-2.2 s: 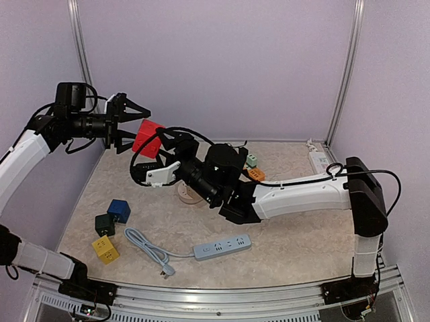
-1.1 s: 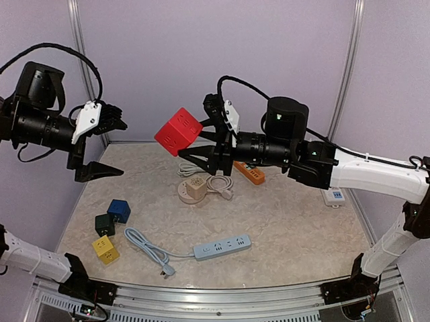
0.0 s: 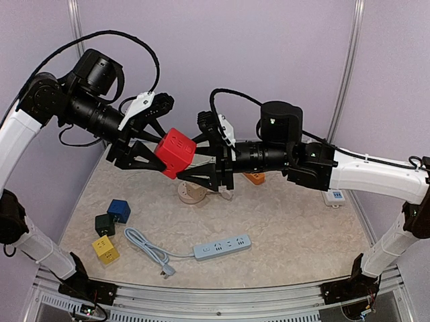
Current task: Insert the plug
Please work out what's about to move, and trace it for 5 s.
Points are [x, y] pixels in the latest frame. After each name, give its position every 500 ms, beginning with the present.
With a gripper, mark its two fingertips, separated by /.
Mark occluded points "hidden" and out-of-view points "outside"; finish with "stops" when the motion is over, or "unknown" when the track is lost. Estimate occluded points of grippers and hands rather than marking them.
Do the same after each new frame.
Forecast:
red cube socket: [175, 153] [174, 152] [175, 150] [201, 174] [236, 220] [242, 232] [242, 235] [237, 234] [219, 214] [200, 192] [202, 191]
light blue power strip: [222, 248] [222, 248] [222, 248] [222, 248] [222, 248] [222, 248] [222, 248] [219, 244] [203, 228] [187, 208] [189, 207]
dark green cube socket: [105, 225] [105, 225] [105, 225] [105, 225] [105, 225] [105, 225] [105, 225] [105, 225] [103, 224] [95, 221] [95, 221]
beige cube on round socket: [193, 191] [193, 191] [193, 191] [193, 191] [193, 191] [193, 191] [193, 191] [193, 191] [192, 189] [187, 182] [187, 182]
robot's left gripper: [169, 144]/[164, 167] [165, 140]/[164, 164] [163, 143]/[162, 166] [107, 129]/[122, 150] [69, 184]/[90, 197] [69, 185]/[92, 194] [69, 186]/[92, 193] [70, 184]/[92, 191] [67, 184]/[90, 190] [62, 177]/[85, 184] [61, 175]/[84, 182]
robot's right gripper: [178, 174]/[180, 149] [173, 152]/[186, 117] [166, 159]/[171, 143] [208, 166]/[225, 161] [227, 219]/[245, 216] [233, 231]/[251, 227] [232, 233]/[250, 229] [233, 240]/[250, 235] [208, 211]/[224, 205] [190, 194]/[212, 183] [222, 150]/[247, 141]

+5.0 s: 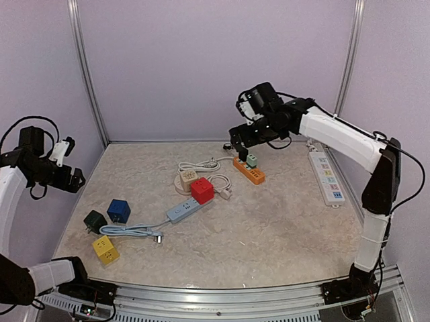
white power strip with coloured sockets: [327, 178] [327, 178] [325, 180] [310, 175] [257, 149] [240, 256] [236, 255] [233, 251] stops
blue cube socket: [119, 211] [119, 211] [119, 211] [119, 211] [119, 211] [119, 211] [119, 211] [119, 210] [123, 194] [138, 159] [147, 161]
robot's left gripper: [61, 175]/[84, 182] [62, 176]/[85, 183] [62, 176]/[85, 183] [63, 176]/[85, 183] [64, 175]/[86, 182] [66, 184]/[87, 195] [99, 197]/[116, 212] [113, 206]/[125, 217] [114, 191]/[123, 202] [132, 146]/[139, 165] [140, 151]/[146, 171]
robot's right gripper: [233, 144]/[258, 136] [321, 169]/[342, 171] [314, 175]/[333, 176] [307, 181]/[324, 181] [252, 147]/[269, 136] [231, 273]/[226, 250] [234, 272]/[228, 245] [226, 255]/[225, 224] [212, 177]/[234, 163] [152, 150]/[166, 154] [144, 158]/[156, 165]

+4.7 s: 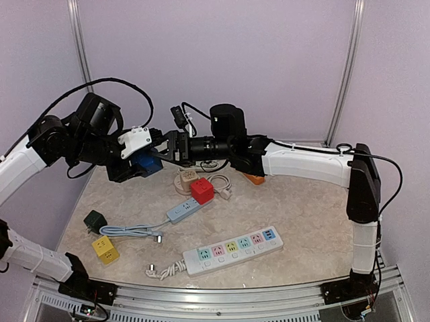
blue cube socket: [146, 161] [147, 161] [154, 162] [183, 202] [201, 237] [204, 245] [204, 247] [204, 248] stops
robot's left gripper: [139, 152]/[145, 172] [140, 152]/[146, 172] [141, 150]/[148, 175] [98, 148]/[114, 172] [88, 168]/[106, 185] stops
robot's right gripper: [146, 151]/[158, 156] [144, 159]/[151, 164] [147, 161]/[153, 166] [195, 200]/[194, 184] [209, 242]/[199, 227] [209, 252]/[199, 237] [210, 254]/[200, 240] [209, 256]/[199, 241] [208, 256]/[200, 242] [209, 260]/[200, 244] [210, 261]/[204, 245]

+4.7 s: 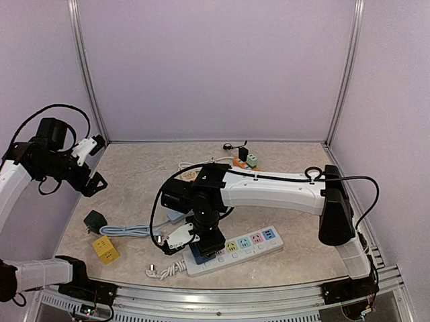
blue cube socket: [202, 250] [201, 250] [200, 250] [198, 247] [198, 241] [202, 238] [197, 237] stops
robot's left gripper: [87, 169]/[106, 185] [87, 169]/[106, 185] [87, 169]/[106, 185] [87, 168]/[105, 185] [87, 168]/[105, 185] [86, 168]/[105, 185] [86, 168]/[105, 185] [86, 168]/[105, 185] [86, 168]/[105, 185] [86, 170]/[104, 188] [78, 209]/[95, 223]
robot's right gripper: [209, 259]/[201, 244] [206, 262]/[200, 245] [204, 262]/[201, 246] [201, 259]/[199, 242] [200, 248]/[200, 232] [204, 246]/[203, 230] [198, 245]/[197, 229] [200, 247]/[198, 231] [202, 251]/[200, 235] [205, 261]/[203, 235] [190, 233]/[193, 201]

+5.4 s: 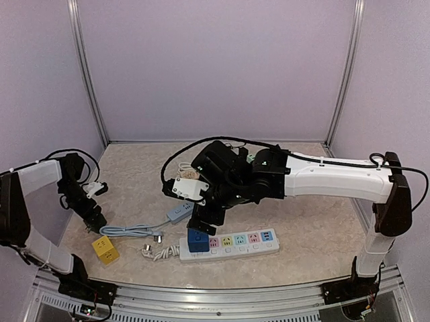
dark green cube socket: [95, 221] [99, 208] [109, 152] [138, 167] [153, 184] [155, 182] [157, 181] [174, 167] [216, 183] [250, 218] [254, 220]
robot's left gripper: [85, 212]/[98, 222] [91, 217]/[99, 224] [104, 144]/[110, 162] [136, 156]/[138, 176] [154, 172]/[148, 192] [155, 174]/[149, 194] [155, 173]/[150, 191] [135, 130]/[130, 167] [123, 135]/[129, 168] [82, 179]/[101, 200] [81, 177]/[100, 196]
robot's right gripper: [188, 227]/[196, 194] [191, 210]/[207, 183] [189, 134]/[206, 134] [146, 153]/[164, 153] [165, 186]/[172, 154] [152, 197]/[157, 169] [151, 195]/[154, 178] [166, 157]/[173, 155] [200, 153]/[216, 155] [242, 229]/[259, 225] [245, 236]/[261, 232]

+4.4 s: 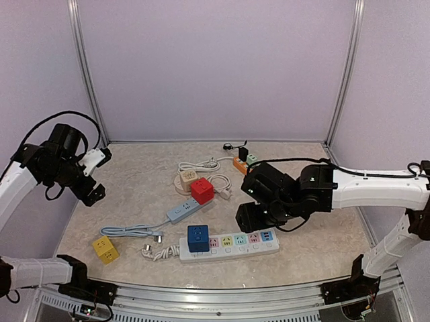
dark green cube socket: [249, 217] [253, 220] [256, 222] [259, 225] [256, 229] [249, 230] [229, 232] stops
robot's right gripper: [239, 221]/[257, 218] [245, 235]/[262, 231] [245, 233]/[261, 228] [248, 228]/[264, 224] [247, 234]/[263, 230] [241, 233]/[258, 229] [221, 236]/[238, 232] [219, 238]/[236, 234] [216, 238]/[233, 235] [219, 238]/[236, 234] [219, 236]/[237, 232]

